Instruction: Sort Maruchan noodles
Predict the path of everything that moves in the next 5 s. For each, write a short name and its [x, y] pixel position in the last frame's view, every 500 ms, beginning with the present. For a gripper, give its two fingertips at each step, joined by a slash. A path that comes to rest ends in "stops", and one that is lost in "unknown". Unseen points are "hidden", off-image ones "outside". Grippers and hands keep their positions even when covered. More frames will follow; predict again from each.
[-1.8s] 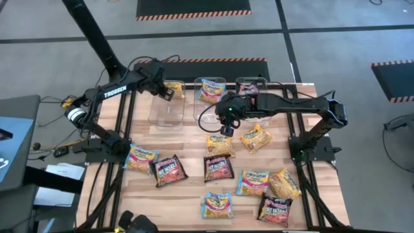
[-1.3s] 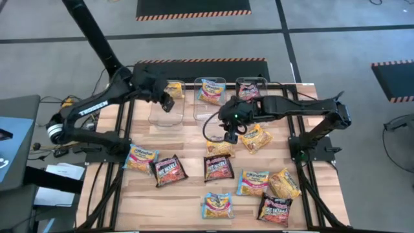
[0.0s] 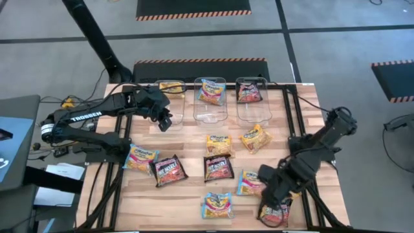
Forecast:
black and pink Fire Noodle packet: [274, 210] [274, 210] [274, 210] [275, 212] [276, 212] [274, 201] [268, 171] [261, 142] [254, 99] [250, 95] [250, 99]
robot's right gripper: [271, 196]/[275, 186] [279, 208]/[284, 197] [277, 220]/[281, 209] [275, 219]/[279, 209] [278, 217]/[279, 215] [281, 213]/[281, 213] [274, 191]/[274, 191] [261, 147]/[261, 146] [256, 105]/[256, 105] [252, 92]/[252, 92] [252, 96]/[252, 96]

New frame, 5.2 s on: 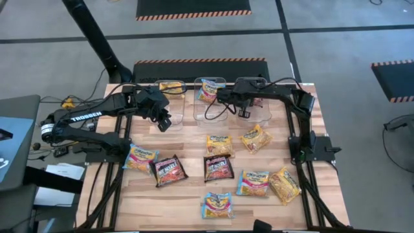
robot's left gripper: [169, 112]/[171, 115] [168, 113]/[170, 116] [168, 113]/[170, 116] [168, 113]/[170, 116] [166, 114]/[168, 117] [166, 114]/[168, 118] [164, 111]/[167, 116] [167, 109]/[170, 115] [187, 122]/[189, 127] [206, 131]/[207, 137] [217, 136]/[218, 142]
robot's right gripper: [253, 98]/[253, 97] [252, 99]/[252, 98] [252, 103]/[252, 98] [252, 102]/[252, 98] [249, 97]/[250, 92] [242, 93]/[243, 88] [246, 95]/[248, 89] [249, 105]/[252, 99] [245, 110]/[248, 104] [243, 114]/[245, 108] [243, 115]/[245, 109]

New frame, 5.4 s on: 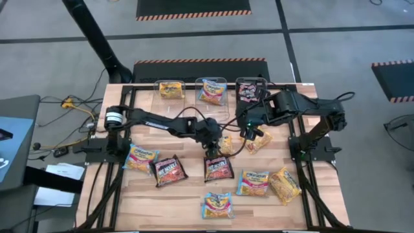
yellow Maruchan noodle packet: [219, 146] [217, 146] [215, 148] [210, 151] [204, 154] [192, 136] [174, 108] [168, 92] [169, 90] stops
robot's left gripper: [220, 141]/[221, 147] [216, 142]/[217, 148] [208, 149]/[210, 155] [207, 153]/[207, 154] [202, 152]/[202, 152] [193, 138]/[193, 138] [174, 108]/[174, 108] [163, 86]/[163, 86] [168, 80]/[168, 80] [170, 86]/[170, 86] [168, 92]/[168, 92]

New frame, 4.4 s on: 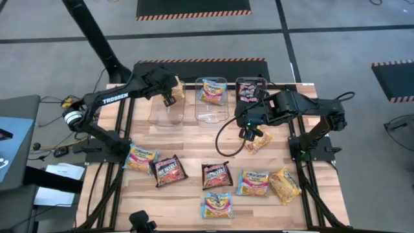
yellow Maruchan noodle packet: [171, 88] [171, 90] [171, 93] [171, 96] stops
robot's left gripper: [170, 86]/[170, 86] [168, 90]/[168, 91] [169, 94]/[170, 96] [168, 93]/[170, 97] [169, 97]/[171, 100] [174, 111]/[176, 115] [176, 124]/[178, 128] [176, 133]/[177, 138] stops
robot's right gripper: [241, 117]/[244, 111] [241, 117]/[243, 111] [241, 117]/[243, 111] [241, 117]/[243, 111] [242, 120]/[244, 114] [243, 140]/[244, 135] [227, 155]/[227, 149] [221, 170]/[218, 160] [222, 176]/[217, 167] [219, 176]/[214, 168] [222, 178]/[219, 171]

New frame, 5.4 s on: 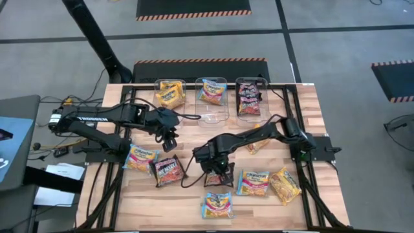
black and pink Fire Noodle packet: [219, 175] [225, 150] [235, 119] [244, 104] [247, 105] [250, 108] [251, 111] stops
robot's right gripper: [220, 173]/[220, 172] [226, 158]/[226, 158] [237, 124]/[237, 124] [252, 99]/[252, 99] [258, 99]/[258, 99] [251, 108]/[251, 107] [252, 109]/[252, 108] [251, 110]/[250, 106] stops

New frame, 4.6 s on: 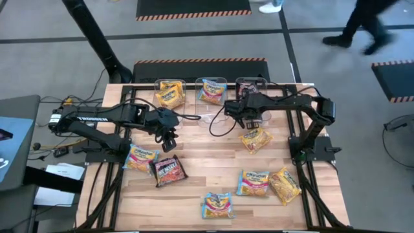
robot's left gripper: [176, 131]/[178, 136] [176, 131]/[178, 136] [176, 131]/[178, 136] [176, 126]/[178, 131] [171, 129]/[173, 134] [171, 131]/[173, 135] [166, 140]/[167, 145] stops
robot's right gripper: [251, 110]/[250, 104] [253, 111]/[252, 104] [252, 111]/[252, 104] [252, 119]/[252, 112] [254, 133]/[256, 124] [253, 149]/[255, 139] [259, 155]/[261, 146] [272, 171]/[275, 162] [280, 188]/[285, 179] [285, 195]/[291, 187] [282, 195]/[287, 189]

